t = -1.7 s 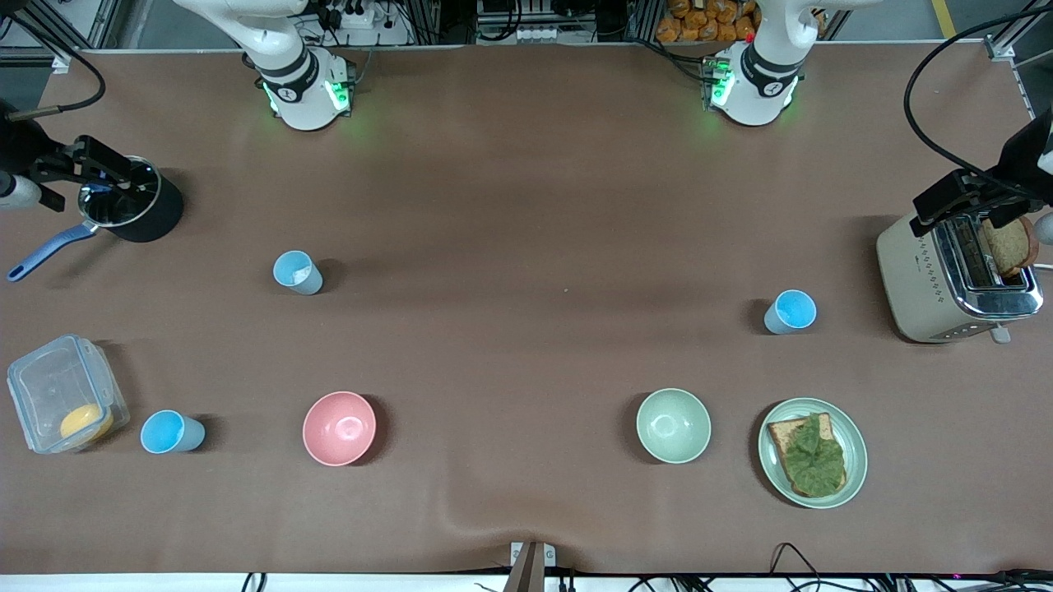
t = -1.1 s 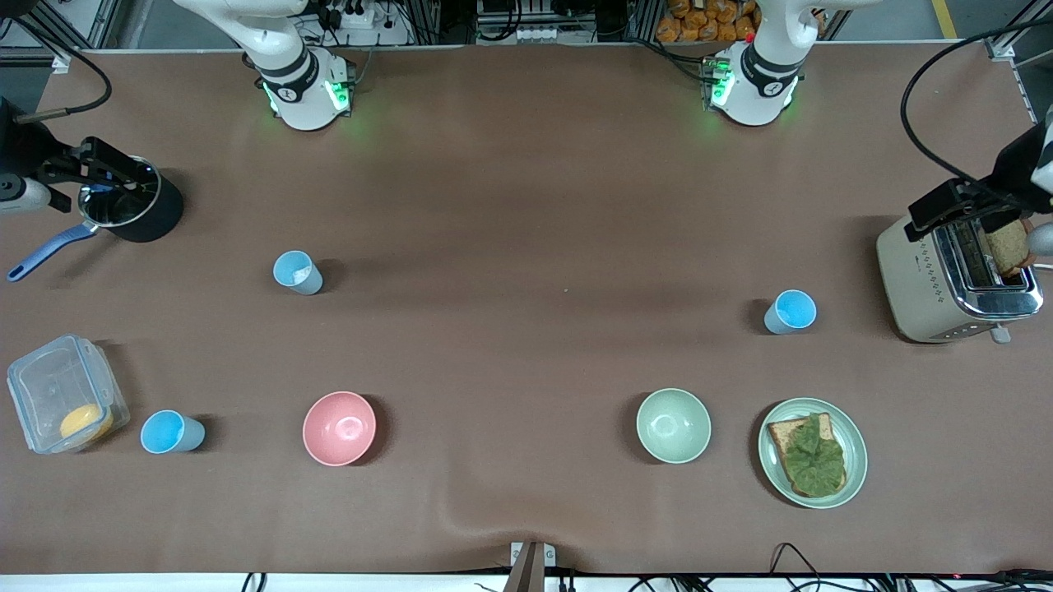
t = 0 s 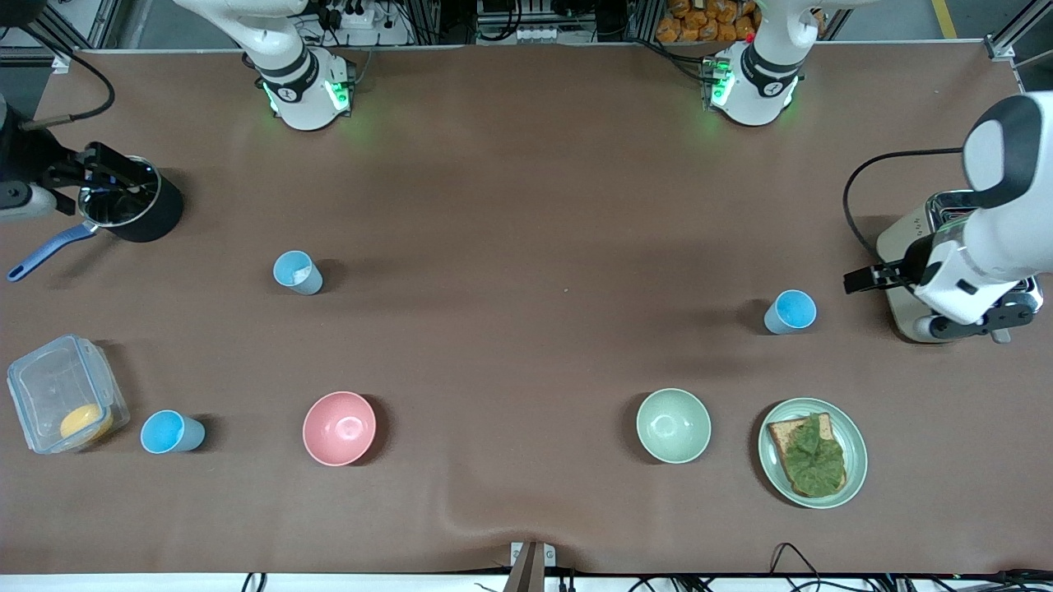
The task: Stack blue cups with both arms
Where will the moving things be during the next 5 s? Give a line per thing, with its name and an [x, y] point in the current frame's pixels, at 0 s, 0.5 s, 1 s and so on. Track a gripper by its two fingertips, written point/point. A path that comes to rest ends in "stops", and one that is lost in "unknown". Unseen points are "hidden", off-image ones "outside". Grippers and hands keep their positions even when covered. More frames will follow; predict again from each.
pale blue cup: [298, 273] [298, 273] [298, 273] [298, 273] [298, 273] [298, 273] [320, 267] [352, 257] [440, 233] [500, 226] [498, 232]
bright blue cup: [790, 312] [790, 312] [790, 312] [790, 312] [790, 312] [795, 309] [835, 290] [870, 272] [866, 268] [859, 267] [830, 264]
robot's left gripper: [850, 288]/[905, 279] [819, 296]/[868, 287] [799, 297]/[843, 288] [795, 301]/[837, 292] [795, 301]/[818, 295] [812, 305]/[813, 305] [863, 295]/[864, 295] [896, 266]/[897, 266] [891, 263]/[892, 263] [888, 264]/[890, 264] [881, 264]/[883, 263]
robot's right gripper: [76, 208]/[143, 198] [145, 253]/[201, 243] [200, 273]/[248, 264] [229, 289]/[272, 281] [244, 282]/[284, 275] [263, 279]/[286, 275] [284, 274]/[285, 274] [326, 258]/[327, 258] [425, 225]/[426, 225] [484, 223]/[485, 223] [484, 233]/[485, 233]

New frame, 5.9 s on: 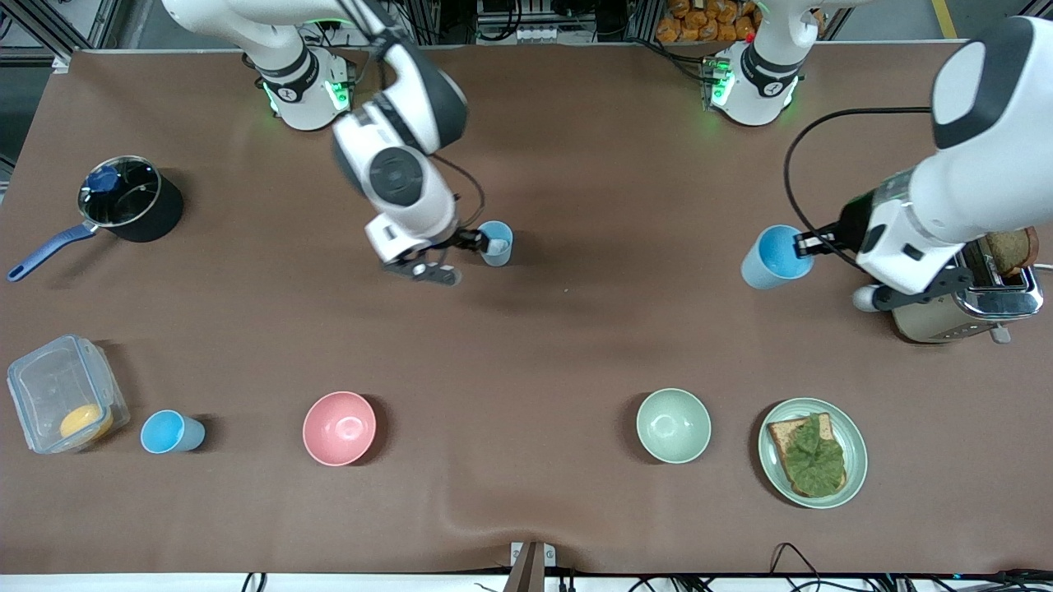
bright blue cup: [777, 257] [706, 248] [636, 241] [574, 225] [520, 218] [495, 224] [490, 232] stops
robot's left gripper: [796, 251]/[798, 251] [728, 240]/[730, 239] [650, 233]/[651, 232] [590, 213]/[592, 212] [527, 203]/[528, 203] [508, 212]/[509, 212] [506, 217]/[507, 216] [495, 237]/[524, 222] [572, 273]/[613, 246] [743, 287]/[794, 260] [820, 276]/[880, 256]
robot's right gripper: [426, 239]/[472, 250] [327, 269]/[380, 274] [190, 247]/[248, 244] [106, 212]/[168, 204] [58, 198]/[123, 188] [52, 175]/[120, 165] [57, 175]/[125, 165] [56, 179]/[124, 169] [56, 183]/[124, 173] stops

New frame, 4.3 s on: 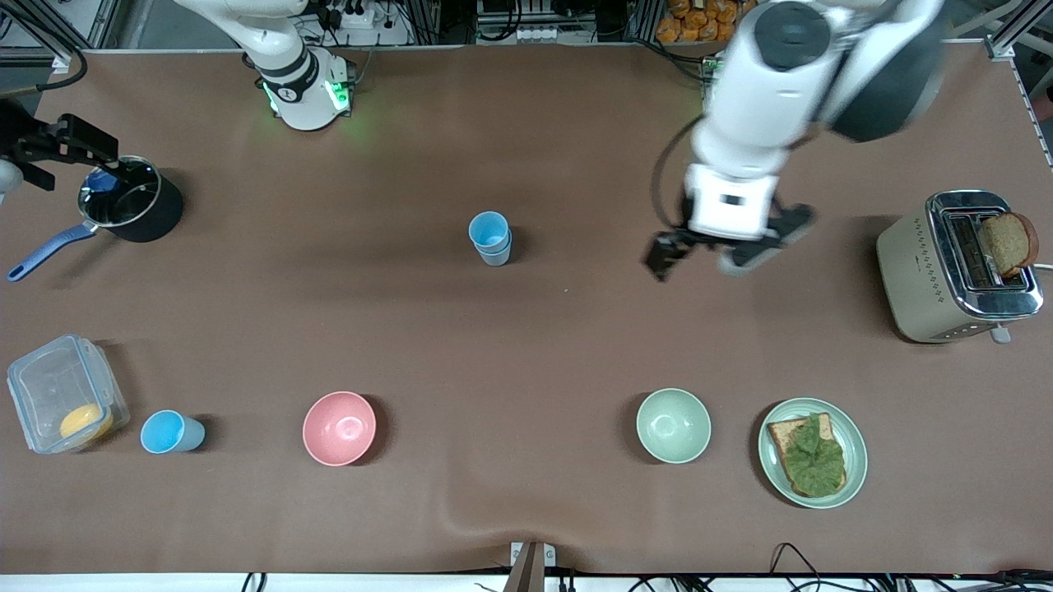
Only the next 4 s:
robot's left gripper: [660, 278]/[705, 249] [802, 288]/[858, 263] [821, 270]/[884, 253] [858, 257]/[924, 248] [868, 242]/[935, 236] [863, 241]/[931, 235] [862, 241]/[930, 235] [868, 238]/[936, 232] [876, 234]/[945, 230]

